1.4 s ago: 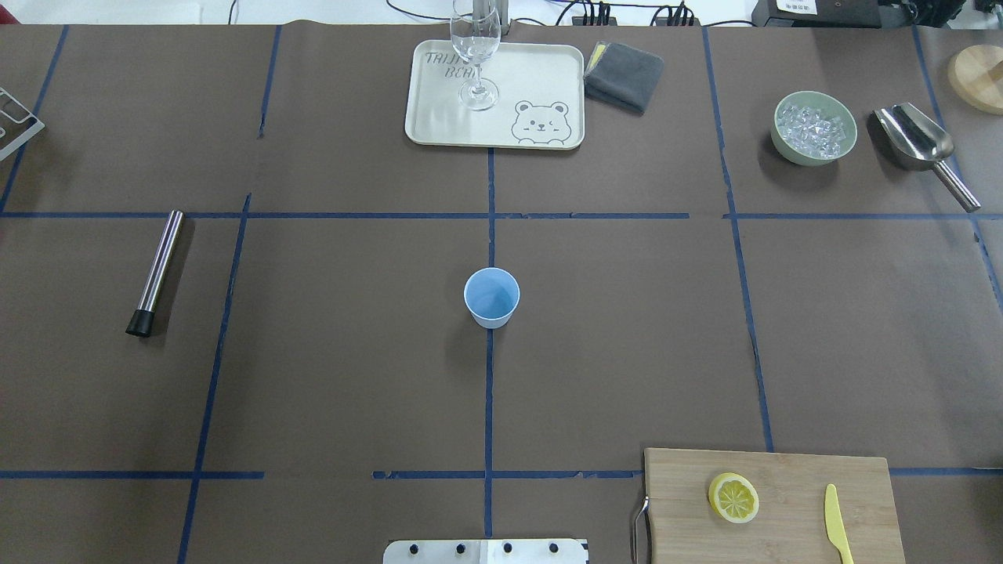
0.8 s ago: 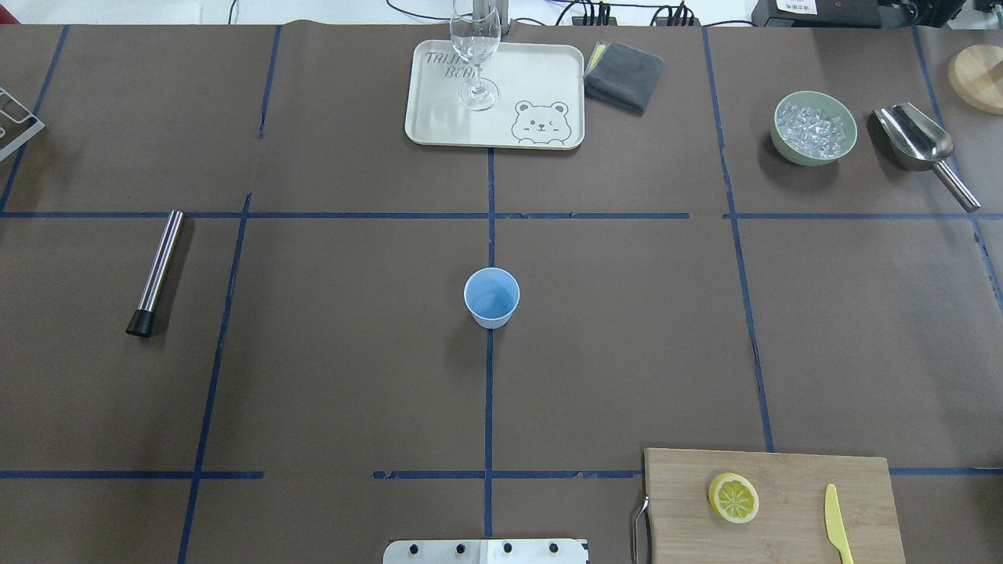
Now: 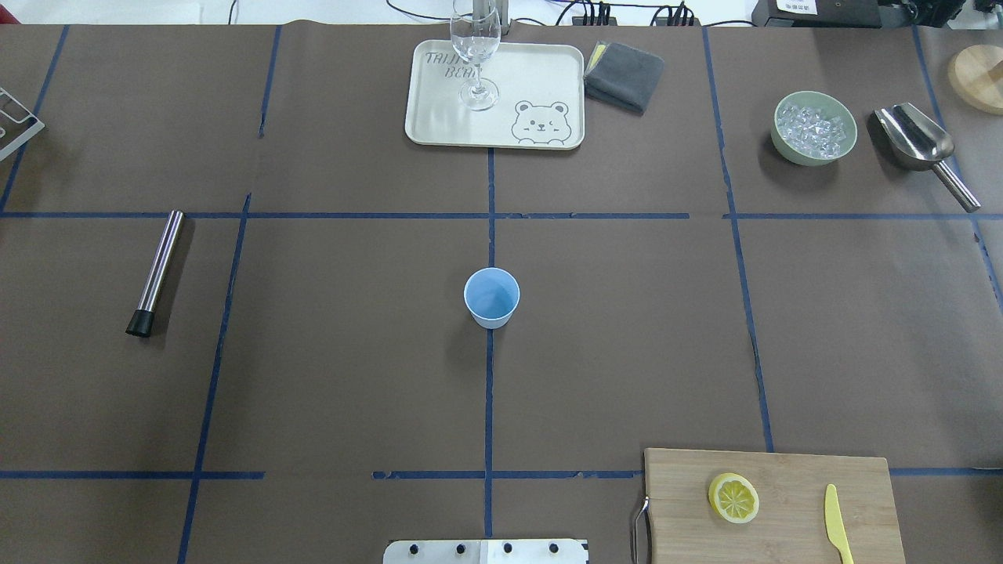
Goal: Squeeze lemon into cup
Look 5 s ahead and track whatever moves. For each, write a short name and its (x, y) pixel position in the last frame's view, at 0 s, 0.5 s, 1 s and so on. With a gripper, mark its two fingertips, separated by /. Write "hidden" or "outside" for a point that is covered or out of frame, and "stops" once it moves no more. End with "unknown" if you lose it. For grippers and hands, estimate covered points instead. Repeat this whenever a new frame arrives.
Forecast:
robot's right gripper: outside outside (989, 242)/outside (834, 299)/(895, 283) (732, 394)/(797, 388) (695, 465)/(760, 463) (699, 494)/(763, 492) stops

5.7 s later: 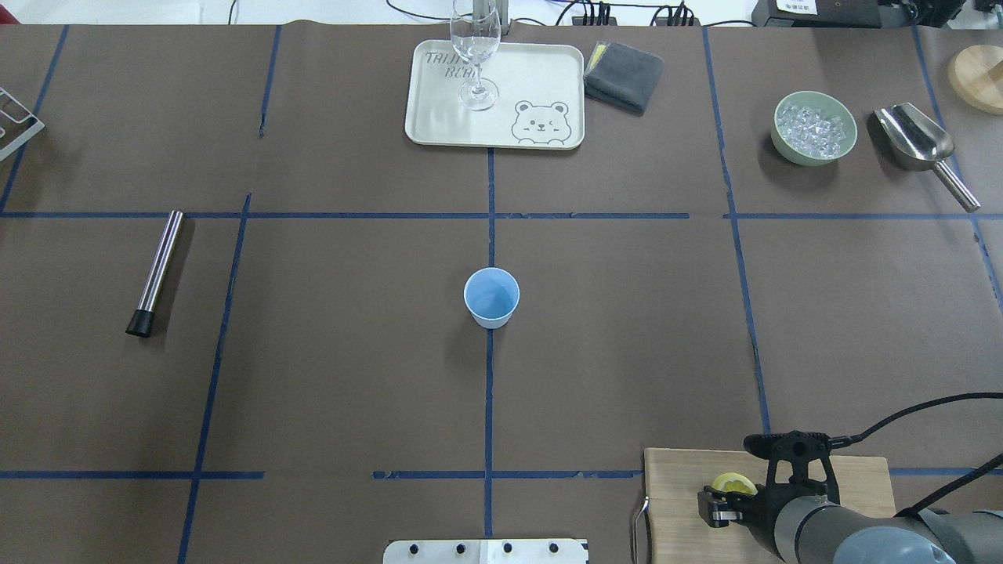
lemon slice: (733, 497) (729, 492) (724, 486) (714, 474) (653, 426) (555, 349) (492, 287) (487, 286) (491, 294) stops
robot's right gripper: (705, 494)/(754, 492) (705, 491)/(746, 490) (704, 484)/(728, 484) (711, 468)/(735, 469) (630, 419)/(653, 422) (535, 336)/(557, 339) (480, 268)/(501, 270) (478, 272)/(497, 274) (481, 282)/(499, 284) (462, 283)/(516, 285) (455, 281)/(520, 283)

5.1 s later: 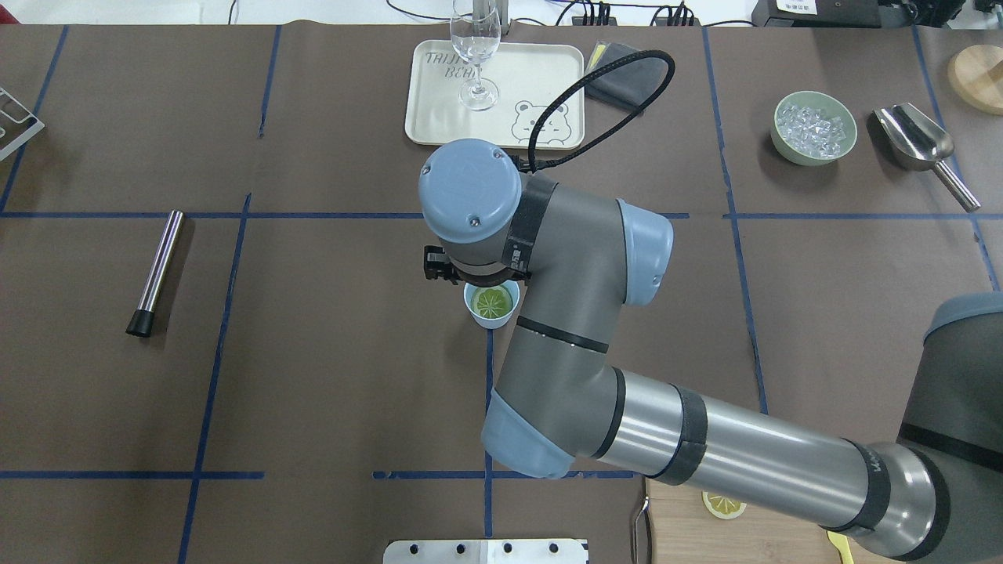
robot's left gripper: outside outside outside outside outside outside outside (61, 182)/(112, 195) (140, 216)/(181, 222) (159, 237)/(196, 244) (169, 239)/(192, 244)
robot's right gripper: (458, 277)/(523, 277) (542, 220)/(607, 212) (727, 161)/(790, 142) (937, 183)/outside outside outside outside outside outside outside outside

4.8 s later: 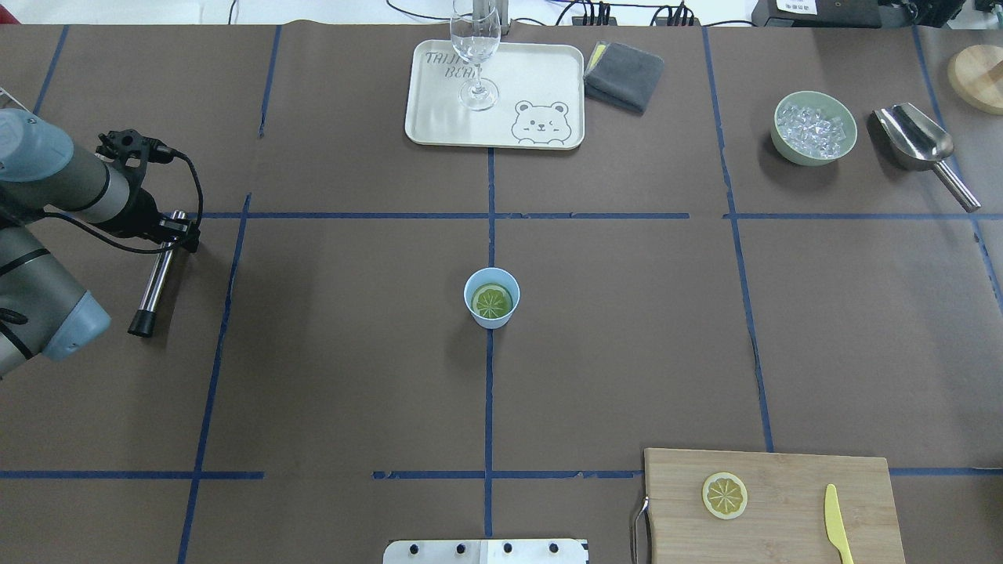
steel muddler with black tip: (158, 274) (163, 256) (168, 237) (203, 183) (263, 105) (352, 118) (414, 160) (483, 230) (486, 244) (489, 258) (488, 273)
robot's left gripper: (165, 240)/(196, 247) (171, 227)/(186, 231) (178, 203)/(193, 208) (227, 137)/(242, 147) (273, 58)/(287, 72) (366, 77)/(377, 96) (438, 141)/(446, 163) (486, 198)/(495, 218) (491, 214)/(501, 233) (491, 226)/(501, 244) (491, 244)/(501, 261)

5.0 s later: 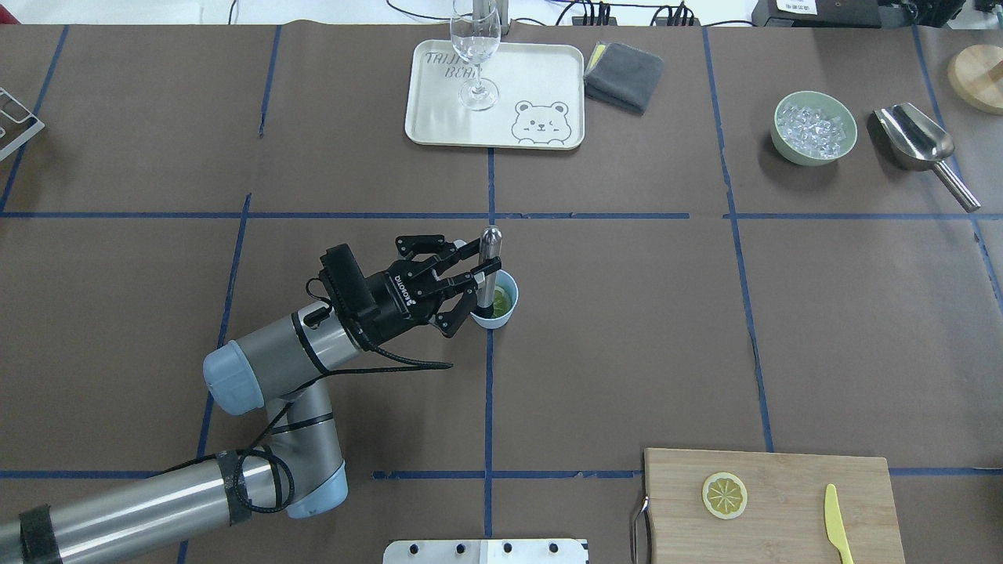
steel muddler with black tip: (487, 273) (493, 274) (490, 225) (453, 160) (378, 127) (269, 123) (160, 165) (127, 208) (150, 254) (176, 291) (180, 299)
robot's left gripper: (491, 243)/(501, 260) (496, 246)/(507, 263) (491, 193)/(502, 212) (458, 122)/(471, 140) (399, 84)/(411, 101) (297, 79)/(311, 92) (183, 120)/(199, 130) (132, 168)/(151, 173) (148, 208)/(167, 209) (181, 254)/(199, 256) (185, 262)/(203, 264)

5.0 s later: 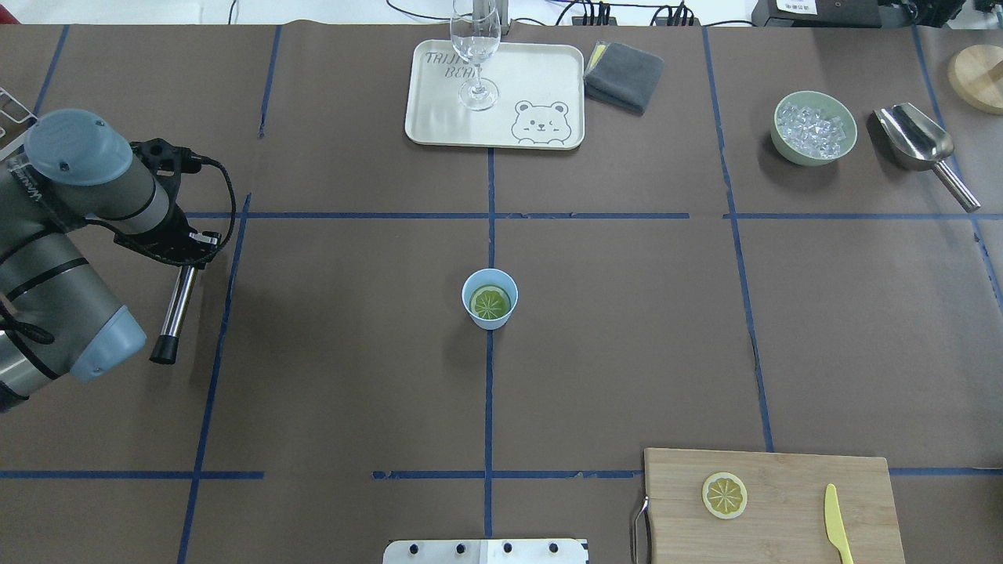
robot's left gripper: (185, 262)/(203, 264) (170, 254)/(219, 261) (115, 188)/(174, 208) outside outside outside outside outside outside stops

